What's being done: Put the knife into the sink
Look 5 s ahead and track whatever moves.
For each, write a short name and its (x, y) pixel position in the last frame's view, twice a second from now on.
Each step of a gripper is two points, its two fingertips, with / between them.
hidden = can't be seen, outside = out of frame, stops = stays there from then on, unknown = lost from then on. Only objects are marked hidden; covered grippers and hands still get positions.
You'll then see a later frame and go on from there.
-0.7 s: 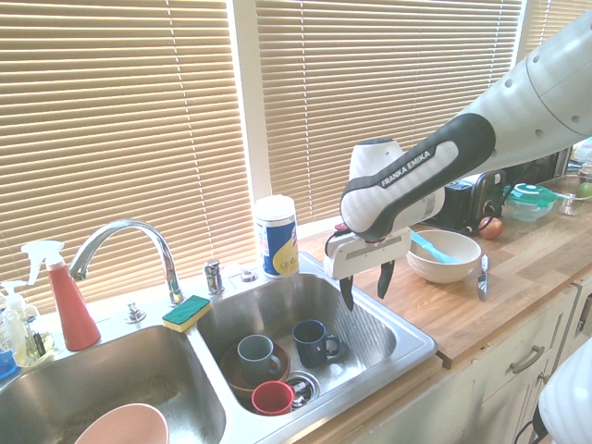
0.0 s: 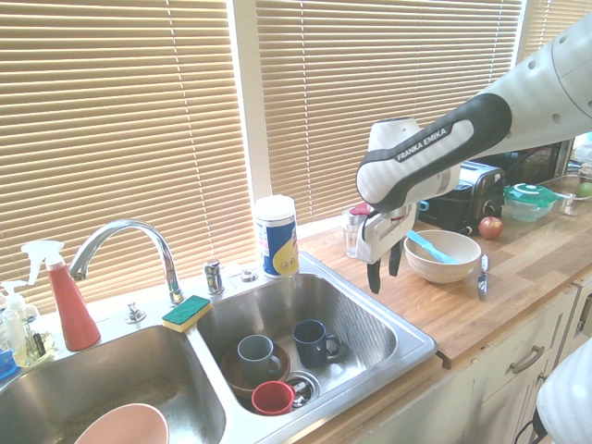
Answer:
light blue knife: (423, 242) (423, 242) (423, 242) (423, 242) (423, 242) (421, 241) (418, 239) (424, 235) (417, 227) (371, 229) (324, 271)
robot gripper: (376, 293)/(393, 276) (407, 271)/(426, 256) (425, 257)/(444, 245) (422, 257)/(441, 248) (420, 257)/(438, 251) (423, 259)/(435, 254) (424, 256)/(432, 253) (423, 244)/(431, 241) (417, 236)/(421, 233) (371, 238)/(378, 235) (324, 281)/(333, 276)

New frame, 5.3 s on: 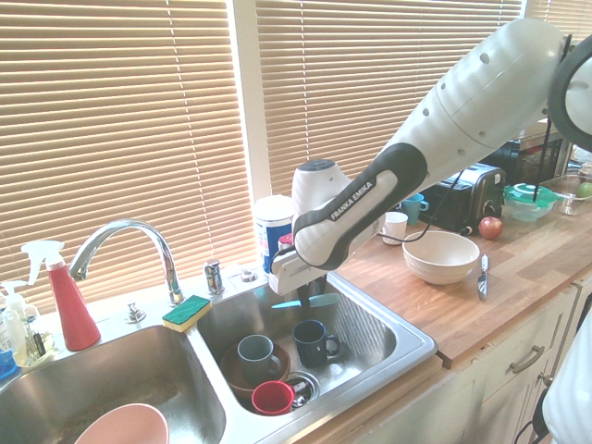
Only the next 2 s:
light blue knife: (306, 302) (295, 334) (295, 351) (297, 368) (298, 385)
robot gripper: (306, 314)/(315, 308) (299, 346)/(308, 340) (299, 359)/(311, 352) (299, 372)/(314, 362) (299, 384)/(316, 373)

